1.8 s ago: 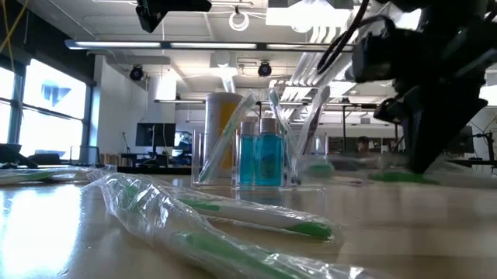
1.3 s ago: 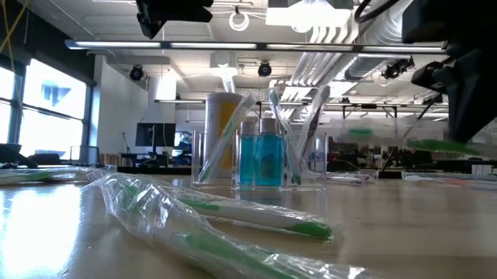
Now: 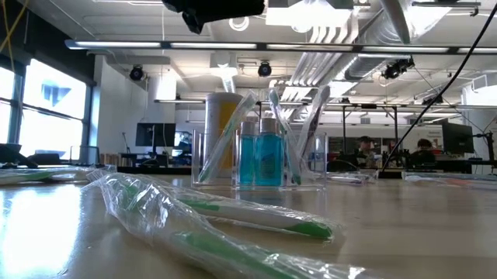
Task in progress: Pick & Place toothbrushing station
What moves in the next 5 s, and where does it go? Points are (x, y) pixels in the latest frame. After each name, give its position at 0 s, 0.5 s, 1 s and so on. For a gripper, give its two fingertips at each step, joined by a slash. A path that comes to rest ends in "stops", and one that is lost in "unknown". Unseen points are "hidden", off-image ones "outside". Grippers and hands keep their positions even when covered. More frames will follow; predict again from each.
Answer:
wrapped green and white toothbrush: (393, 11) hidden hidden hidden hidden hidden hidden (339, 5) (336, 7) (322, 9) (290, 10)
robot's left gripper: (265, 6)/outside outside outside outside outside outside outside outside outside outside outside

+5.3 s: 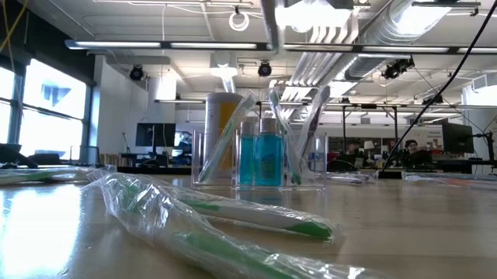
wrapped green and white toothbrush: (271, 12) (225, 45) (219, 87) (213, 112) (215, 118) (217, 120) (220, 118) stops
robot's left gripper: outside (233, 30)/(233, 29) (227, 87)/(227, 86) (222, 108)/(222, 107) (219, 115)/(224, 107) (222, 111)/(227, 102) (222, 101)/(226, 91) (212, 63)/(214, 53) (158, 35)/(153, 19) (153, 42)/(146, 25) (155, 55)/(138, 18)
robot's right gripper: outside outside outside outside outside outside outside outside outside stops

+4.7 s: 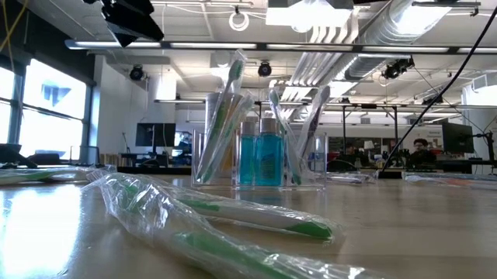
small blue mouthwash bottle: hidden hidden hidden hidden hidden hidden hidden hidden hidden (47, 53) (144, 49)
robot's left gripper: (164, 38)/(155, 15) (113, 52)/outside outside outside outside outside outside outside outside outside (190, 39)/(189, 30)
robot's right gripper: outside/(355, 1) outside/(356, 2) outside/(353, 6) outside/(352, 7) outside/(352, 7) outside/(353, 7) outside/(354, 10) (380, 1)/(355, 12) stops

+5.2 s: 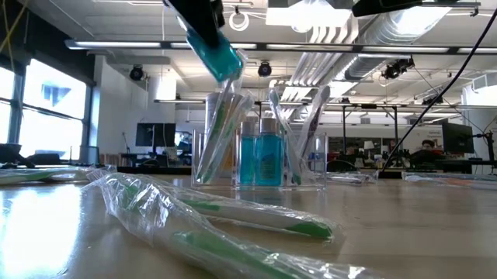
wrapped green and white toothbrush: (221, 117) (221, 118) (222, 119) (221, 126) stops
small blue mouthwash bottle: (209, 46) (238, 78) (240, 84) (241, 107) (240, 109) (237, 133) (240, 150) stops
robot's left gripper: (220, 58)/(218, 53) (243, 90)/(243, 87) (245, 94)/(243, 92) (245, 116)/(243, 115) (243, 115)/(241, 114) (245, 124)/(242, 122) (246, 124)/(243, 122) (253, 107)/(252, 105) (239, 74)/(238, 69) (222, 50)/(220, 43) outside
robot's right gripper: (380, 4)/(355, 15) (383, 14)/(358, 22) (383, 14)/(358, 22) (384, 17)/(359, 24) (384, 17)/(359, 24) (384, 18)/(359, 25) (384, 18)/(359, 26) (384, 18)/(359, 26) (389, 22)/(362, 29) (465, 80)/(416, 90) (444, 134)/(445, 124)

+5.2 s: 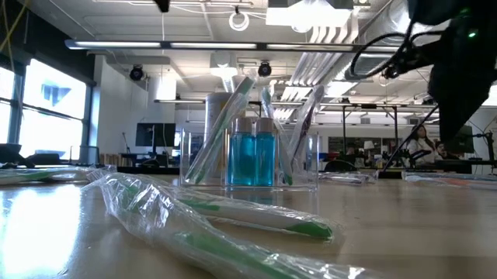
wrapped orange and white toothbrush: (455, 181) (455, 181) (455, 181) (455, 181) (455, 180) (455, 179) (444, 160) (410, 108) (345, 45) (309, 46) (305, 76)
robot's left gripper: (165, 12)/(159, 4) (141, 36)/(132, 25) (176, 50)/(171, 42) (172, 72)/(168, 65) (172, 82)/(168, 74) (174, 125)/(171, 121) (180, 121)/(177, 117) (180, 121)/(177, 117) (188, 112)/(185, 106) stops
robot's right gripper: (441, 139)/(446, 127) (430, 151)/(439, 142) (411, 167)/(424, 160) (415, 178)/(427, 170) (418, 190)/(429, 182) (420, 189)/(421, 188) (425, 158)/(425, 158) (372, 83)/(372, 83) outside (320, 1)/(319, 1) (317, 41)/(317, 41)

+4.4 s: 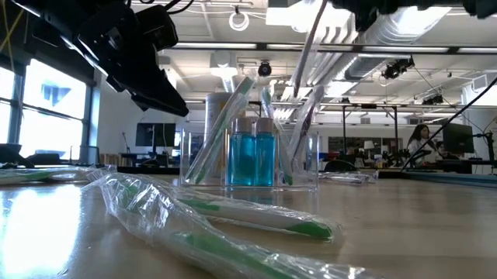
wrapped orange and white toothbrush: (310, 40) (306, 70) (301, 99) (299, 120) (301, 126) (297, 129) stops
robot's left gripper: (188, 112)/(186, 106) (188, 112)/(186, 106) (188, 112)/(185, 106) (187, 112)/(185, 106) (187, 112)/(185, 106) (184, 116)/(182, 109) (112, 131)/(115, 129) (100, 142)/(106, 142) (97, 163)/(101, 165) (95, 168)/(99, 171) (72, 184)/(75, 188)
robot's right gripper: outside (320, 30)/(320, 31) (303, 61)/(302, 62) (298, 80)/(298, 86) (298, 71)/(299, 85) (311, 31)/(316, 42) (342, 2)/(338, 20) (346, 1)/(339, 18) (346, 7)/(339, 25) (347, 9)/(339, 26) (347, 12)/(339, 30)

